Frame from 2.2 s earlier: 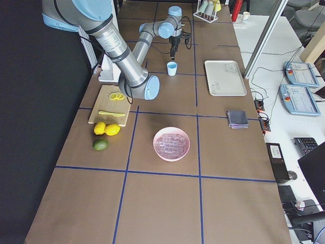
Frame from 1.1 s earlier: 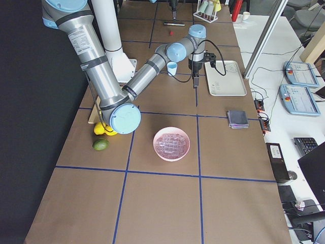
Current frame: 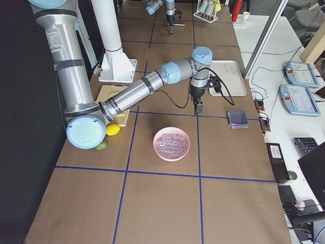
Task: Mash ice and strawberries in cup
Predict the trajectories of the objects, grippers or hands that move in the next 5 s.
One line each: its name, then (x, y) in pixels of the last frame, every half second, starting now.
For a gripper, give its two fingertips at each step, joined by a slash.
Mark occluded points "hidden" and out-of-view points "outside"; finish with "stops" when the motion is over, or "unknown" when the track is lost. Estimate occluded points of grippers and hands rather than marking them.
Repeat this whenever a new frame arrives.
red strawberry: (171, 33) (171, 33) (171, 33) (173, 32) (174, 31) (176, 31) (176, 39) (175, 52) (173, 62) (170, 64) (171, 65)
robot's left gripper: (171, 30)/(171, 35) (170, 31)/(170, 36) (170, 32)/(170, 36) (171, 33)/(171, 35) (172, 30)/(172, 32) (176, 31)/(177, 33) (177, 40)/(177, 42) (176, 56)/(177, 58) (171, 62)/(171, 64) stops
robot's right gripper: (193, 101)/(196, 114) (193, 101)/(196, 114) (193, 101)/(196, 114) (193, 100)/(196, 113) (190, 103)/(193, 116) (183, 121)/(186, 136) (175, 141)/(177, 158) (172, 142)/(174, 160) stops

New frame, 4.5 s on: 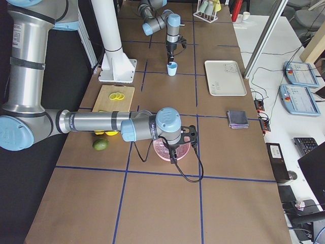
robot's left gripper: (169, 63)/(170, 65) (170, 62)/(171, 65) (170, 61)/(171, 65) (174, 54)/(176, 60) (177, 36)/(177, 42) (180, 18)/(178, 24) (181, 10)/(179, 15) (182, 15)/(180, 20) (181, 18)/(181, 23) (179, 24)/(179, 28) (178, 24)/(178, 28)
robot's right gripper: (173, 141)/(174, 159) (173, 141)/(174, 159) (173, 141)/(174, 159) (174, 141)/(175, 158) (173, 144)/(174, 162) (173, 145)/(174, 163) (177, 143)/(178, 161) (179, 142)/(180, 160) stops

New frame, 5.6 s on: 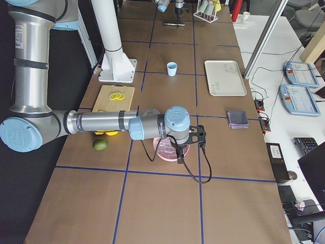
metal muddler with black tip: (174, 24) (178, 23) (181, 23) (184, 24) (185, 28) (186, 32) (183, 33) (179, 35) (179, 40) (179, 45) (178, 48)
robot's left gripper: (177, 24)/(177, 28) (178, 26)/(178, 27) (182, 24)/(181, 26) (191, 24)/(190, 25) (191, 29)/(190, 31) (192, 30)/(190, 31) (187, 29)/(185, 29) (183, 30)/(181, 31) (182, 36)/(180, 37) (182, 39)/(180, 40) (183, 44)/(181, 45)

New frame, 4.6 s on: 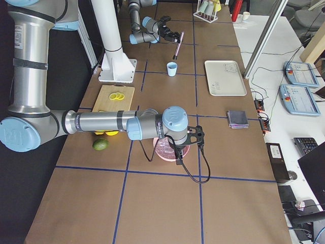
metal muddler with black tip: (179, 46) (178, 49) (178, 52) (178, 55) (177, 57) (176, 58) (177, 54) (177, 49) (184, 40) (189, 35) (192, 33)
robot's left gripper: (183, 40)/(180, 41) (183, 44)/(181, 46) (182, 47)/(180, 48) (182, 50)/(180, 51) (181, 52)/(179, 53) (180, 53)/(178, 55) (180, 53)/(178, 55) (181, 48)/(179, 49) (188, 34)/(185, 35) (199, 32)/(198, 32) (199, 32)/(199, 32)

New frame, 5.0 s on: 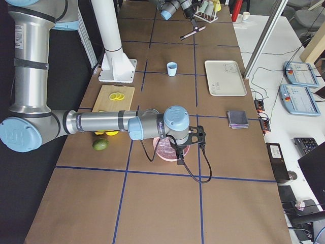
metal muddler with black tip: (192, 33) (189, 29) (182, 24) (177, 19) (176, 19) (176, 21) stops
robot's left gripper: (199, 32)/(199, 32) (193, 29)/(193, 30) (187, 24)/(188, 25) (181, 21)/(180, 22) (180, 20)/(179, 22) (180, 21)/(179, 23) (180, 19)/(179, 23) (179, 16)/(178, 21) (182, 2)/(180, 7) outside outside

